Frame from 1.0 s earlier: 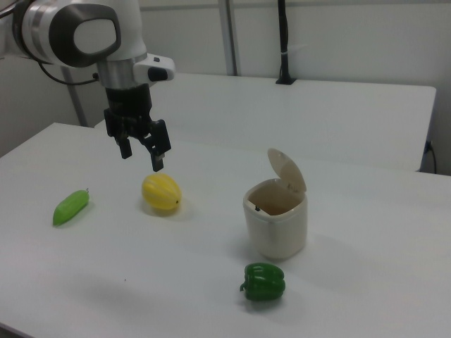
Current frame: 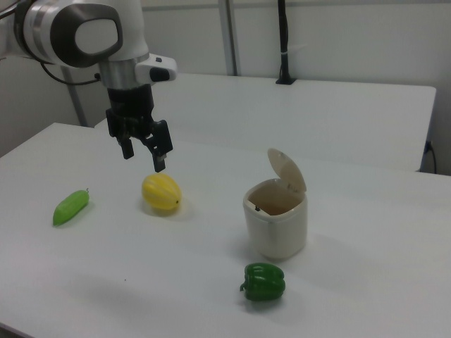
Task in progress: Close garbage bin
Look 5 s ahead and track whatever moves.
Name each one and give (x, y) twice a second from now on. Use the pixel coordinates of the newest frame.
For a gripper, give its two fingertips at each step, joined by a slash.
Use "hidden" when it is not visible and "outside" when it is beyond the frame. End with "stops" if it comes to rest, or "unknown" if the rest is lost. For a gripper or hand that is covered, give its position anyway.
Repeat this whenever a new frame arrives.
cream garbage bin lid: (287, 170) (287, 170) (287, 170) (287, 170) (287, 170) (287, 170) (287, 170) (287, 170) (286, 172) (280, 182) (278, 188)
gripper: (161, 170)/(133, 159) (164, 171)/(136, 159) (163, 168)/(142, 159) (176, 153)/(168, 150) (215, 127)/(211, 124) (251, 95)/(247, 92) (294, 104)/(290, 101) (301, 132)/(297, 129) (289, 155)/(286, 152) (271, 171)/(270, 169) (262, 185)/(261, 184)

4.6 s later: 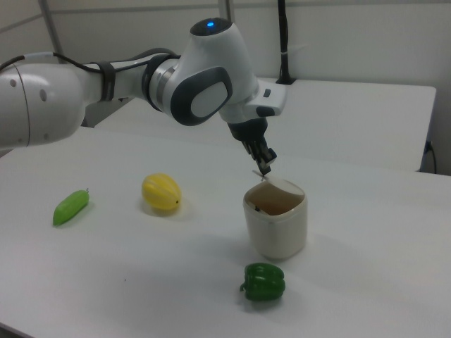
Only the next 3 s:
cream garbage bin lid: (279, 184) (277, 189) (276, 194) stops
gripper: (269, 172)/(267, 171) (262, 188)/(261, 188) (261, 197)/(260, 197) (261, 197)/(261, 197) (243, 180)/(241, 178) (195, 175)/(174, 165) (166, 170)/(138, 158)

